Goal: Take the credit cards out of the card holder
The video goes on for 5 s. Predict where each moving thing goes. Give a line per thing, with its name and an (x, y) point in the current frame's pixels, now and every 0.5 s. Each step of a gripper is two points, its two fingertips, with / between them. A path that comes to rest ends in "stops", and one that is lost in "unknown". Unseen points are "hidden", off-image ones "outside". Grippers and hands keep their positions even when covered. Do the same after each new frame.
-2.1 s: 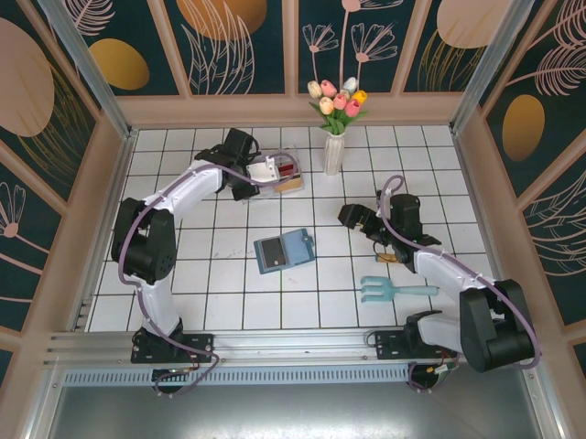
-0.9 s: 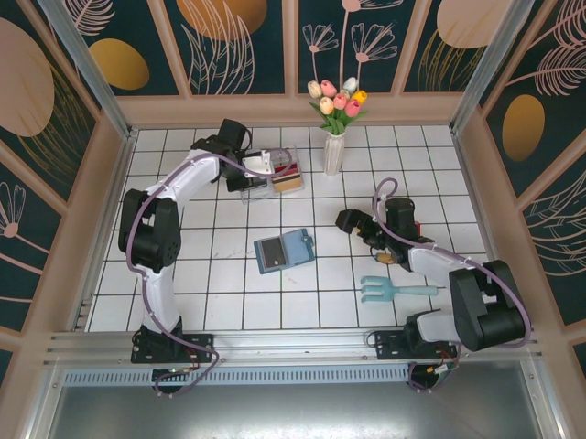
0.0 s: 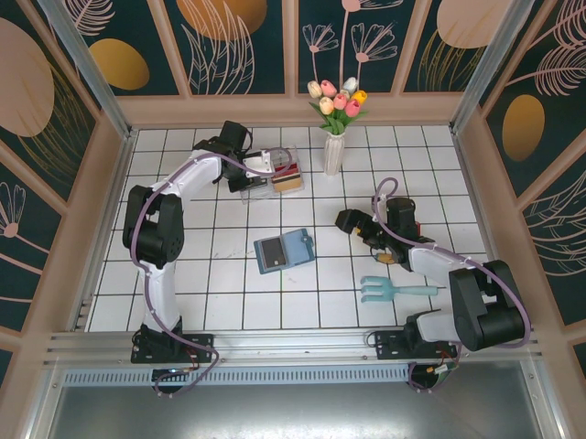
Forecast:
robot's left gripper: (248, 175)/(250, 182) (256, 162)/(259, 170) (231, 156)/(250, 163) (209, 196)/(235, 192) (215, 220)/(237, 209) (244, 242)/(253, 235) (263, 248)/(265, 245) (265, 252)/(267, 250) (266, 256)/(266, 256) stops
robot's right gripper: (334, 229)/(355, 229) (334, 229)/(354, 229) (316, 234)/(337, 226) (285, 256)/(304, 247) (275, 248)/(287, 245) (282, 250)/(289, 249) (282, 253)/(287, 252) stops

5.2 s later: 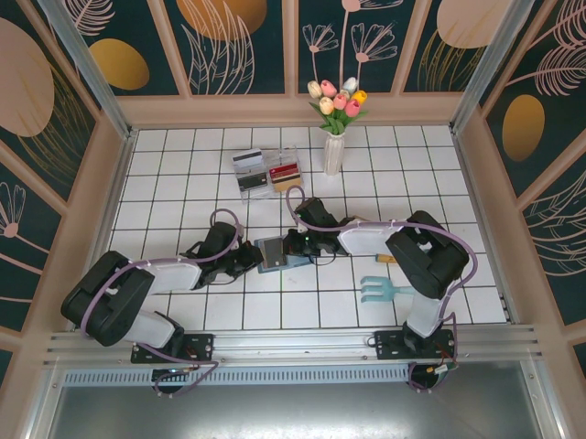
black credit card: (275, 252) (275, 252) (277, 252) (279, 251) (281, 250) (283, 249) (291, 237) (288, 216) (287, 204) (286, 206) (277, 199)
robot's left gripper: (261, 257)/(263, 256) (266, 253)/(266, 253) (264, 254)/(265, 254) (264, 255)/(265, 254) (265, 254)/(265, 254) (264, 254)/(265, 253) (257, 246)/(275, 237) (260, 217)/(278, 207) (278, 204)/(281, 198) (280, 202)/(280, 202) (272, 201)/(272, 201)
robot's right gripper: (285, 254)/(286, 254) (285, 254)/(285, 254) (287, 254)/(288, 254) (284, 255)/(290, 253) (285, 255)/(289, 254) (292, 251)/(292, 251) (300, 239)/(300, 239) (296, 220)/(296, 220) (296, 206)/(296, 206) (298, 210)/(298, 210) (307, 225)/(324, 223)

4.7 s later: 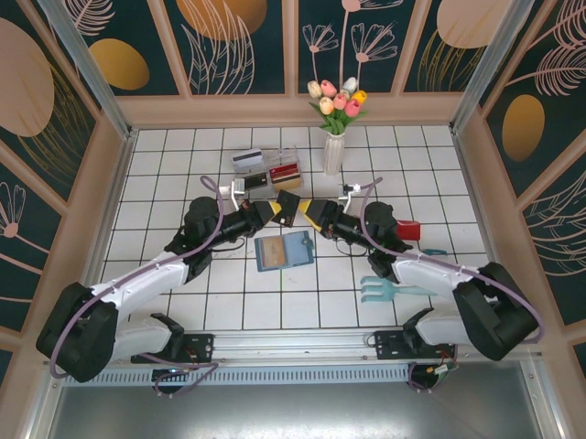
black credit card: (286, 209) (272, 192) (266, 187) (260, 181) (254, 176) stops
robot's left gripper: (279, 206)/(279, 206) (265, 189)/(265, 189) (239, 174)/(240, 174) (244, 177)/(245, 177) (252, 169)/(252, 170) (252, 177)/(253, 177) (252, 175)/(252, 175) (252, 175)/(252, 176) (254, 176)/(254, 176) (253, 171)/(255, 180) (242, 145)/(251, 159)
robot's right gripper: (299, 215)/(306, 215) (308, 224)/(328, 220) (293, 208)/(316, 197) (302, 215)/(324, 204) (307, 217)/(330, 205) (307, 221)/(330, 210) (305, 223)/(328, 213) (303, 223)/(325, 212) stops

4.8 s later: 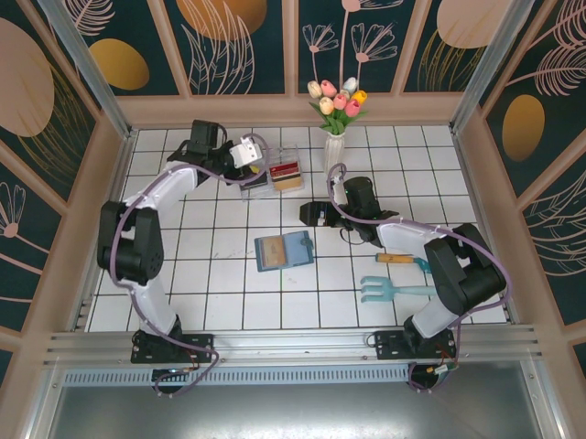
gold credit card with black stripe: (273, 252) (273, 252) (273, 252) (273, 252) (273, 252) (274, 252) (275, 252) (277, 252) (279, 251) (282, 250) (288, 248)
robot's left gripper: (253, 156)/(257, 167) (213, 144)/(235, 155) (171, 187)/(204, 179) (183, 229)/(206, 211) (198, 239)/(221, 224) (200, 236)/(221, 222) (205, 237)/(226, 224) (217, 237)/(235, 226) stops
robot's right gripper: (302, 222)/(322, 211) (292, 225)/(315, 210) (277, 266)/(301, 247) (262, 270)/(288, 256) (269, 262)/(292, 248) (268, 265)/(289, 250) (270, 264)/(289, 252) (269, 263)/(288, 252) (271, 262)/(290, 251) (271, 263)/(293, 251) (278, 261)/(294, 253)

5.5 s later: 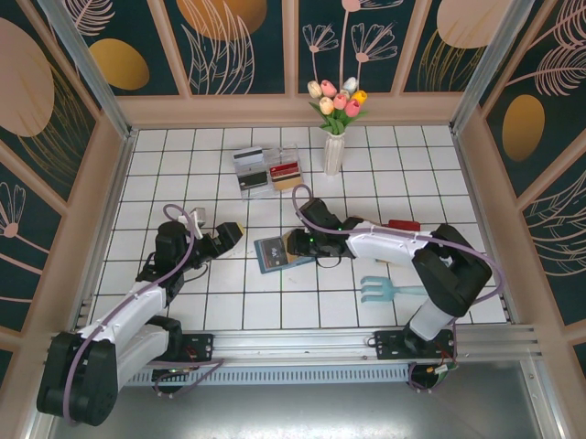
gold credit card with black stripe: (292, 247) (294, 247) (293, 249) (291, 249) (288, 248) (284, 247) (283, 247) (283, 249) stops
robot's left gripper: (226, 237)/(242, 226) (234, 236)/(244, 227) (259, 245)/(265, 238) (271, 250)/(275, 243) (276, 248)/(278, 244) (274, 249)/(277, 245) (277, 248)/(279, 245) (278, 247)/(279, 246) (277, 252)/(277, 252) stops
robot's right gripper: (292, 254)/(301, 251) (295, 255)/(298, 254) (297, 257)/(298, 257) (291, 254)/(292, 254) (289, 254)/(290, 254) (289, 253)/(290, 253) (287, 253)/(288, 253) (290, 258)/(296, 258) (292, 249)/(296, 249) (290, 256)/(294, 256) (289, 256)/(293, 256)

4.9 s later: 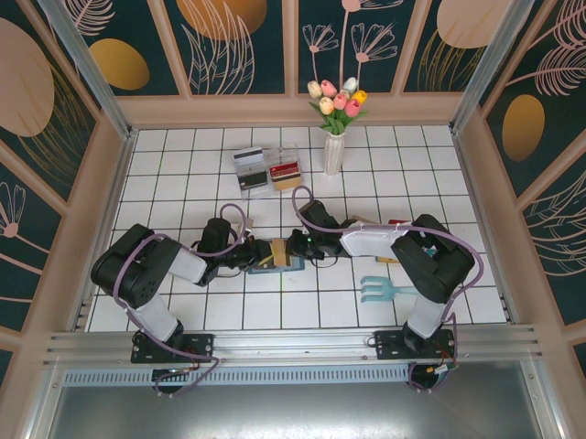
gold credit card with black stripe: (281, 252) (280, 252) (276, 253) (273, 238) (273, 224) (281, 212) (281, 201) (277, 193) (273, 186) (274, 177) (283, 167)
robot's left gripper: (276, 252)/(277, 250) (275, 251)/(275, 251) (271, 253)/(271, 253) (260, 239)/(260, 239) (267, 223)/(267, 223) (274, 214)/(274, 214) (271, 208)/(273, 204) (270, 202)/(270, 201) (267, 197)/(267, 197) (267, 180)/(267, 180) (276, 171)/(277, 171)
robot's right gripper: (289, 256)/(293, 255) (290, 256)/(293, 256) (290, 256)/(294, 255) (286, 248)/(292, 246) (282, 218)/(294, 215) (283, 207)/(285, 205) (284, 190)/(285, 189) (284, 184)/(284, 184) (290, 191)/(298, 191) (328, 193)/(349, 193) (334, 210)/(356, 209)

